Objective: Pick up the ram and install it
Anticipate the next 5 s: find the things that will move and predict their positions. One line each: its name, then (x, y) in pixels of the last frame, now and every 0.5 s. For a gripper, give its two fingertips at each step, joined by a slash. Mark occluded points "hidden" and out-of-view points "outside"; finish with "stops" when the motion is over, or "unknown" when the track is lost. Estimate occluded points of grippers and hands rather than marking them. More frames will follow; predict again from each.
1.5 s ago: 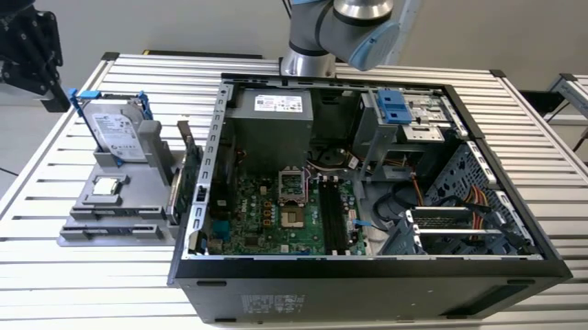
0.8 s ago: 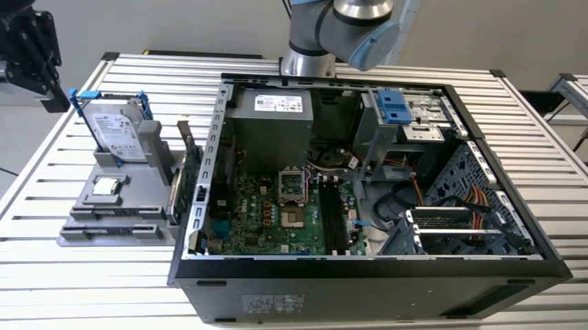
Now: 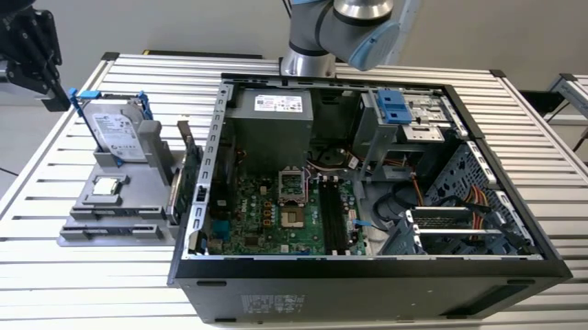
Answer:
gripper: (61, 107)/(61, 107) (61, 107)/(61, 107) (61, 107)/(61, 107) (62, 107)/(62, 107) (64, 108)/(64, 108) (65, 109)/(65, 109) (72, 79)/(46, 126) stops

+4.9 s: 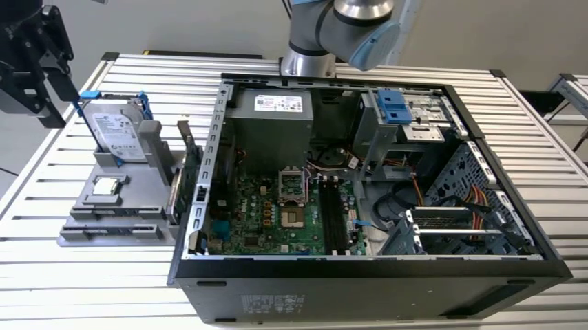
gripper: (72, 82)/(46, 130) (74, 86)/(48, 134) (75, 89)/(50, 137) (77, 92)/(52, 140) (78, 93)/(53, 141) (79, 94)/(54, 143) (80, 98)/(56, 146) (82, 101)/(59, 150) (84, 104)/(60, 152) (85, 106)/(62, 154) (87, 109)/(64, 156)

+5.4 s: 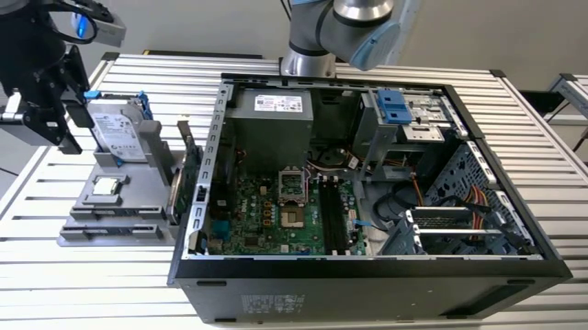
gripper: (88, 110)/(65, 158) (89, 112)/(66, 160) (90, 115)/(68, 162) (93, 118)/(71, 165) (96, 120)/(76, 167) (96, 120)/(76, 168) (97, 122)/(75, 169) (97, 124)/(74, 172) (96, 129)/(72, 177) (96, 132)/(72, 181) (97, 136)/(72, 185)

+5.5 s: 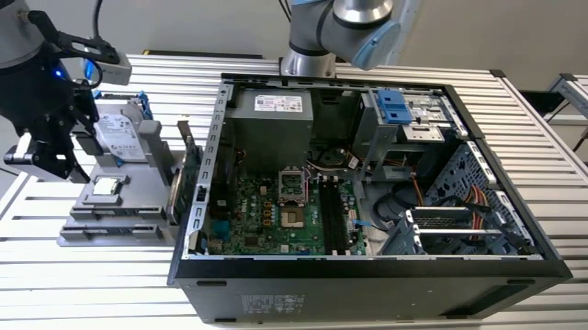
gripper: (97, 139)/(73, 189) (97, 142)/(73, 192) (98, 144)/(74, 195) (99, 147)/(75, 197) (100, 149)/(76, 199) (101, 151)/(78, 201) (102, 153)/(79, 203) (103, 155)/(80, 205) (104, 158)/(82, 207) (105, 160)/(84, 209) (107, 162)/(85, 211)

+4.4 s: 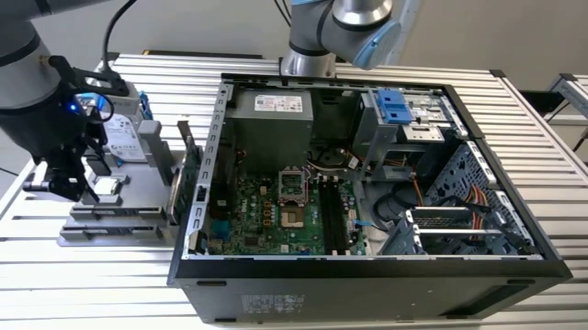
gripper: (105, 159)/(83, 209) (106, 161)/(85, 211) (107, 165)/(86, 214) (107, 170)/(86, 221) (107, 174)/(86, 225) (108, 177)/(87, 229) (109, 179)/(88, 230) (110, 181)/(90, 232) (112, 183)/(91, 234) stops

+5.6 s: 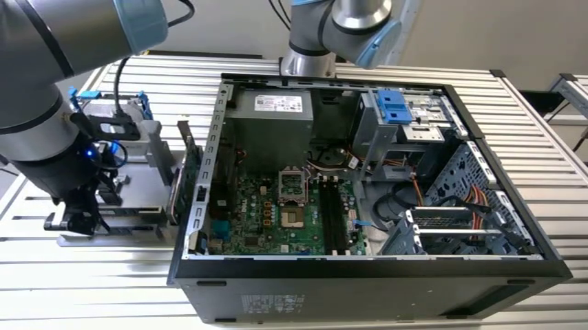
gripper: (115, 190)/(96, 240) (115, 193)/(96, 244) (116, 195)/(97, 246) (117, 197)/(98, 247) (118, 199)/(100, 249) (120, 201)/(101, 250) (120, 201)/(102, 251) (120, 201)/(102, 251) (115, 229)/(115, 229) stops

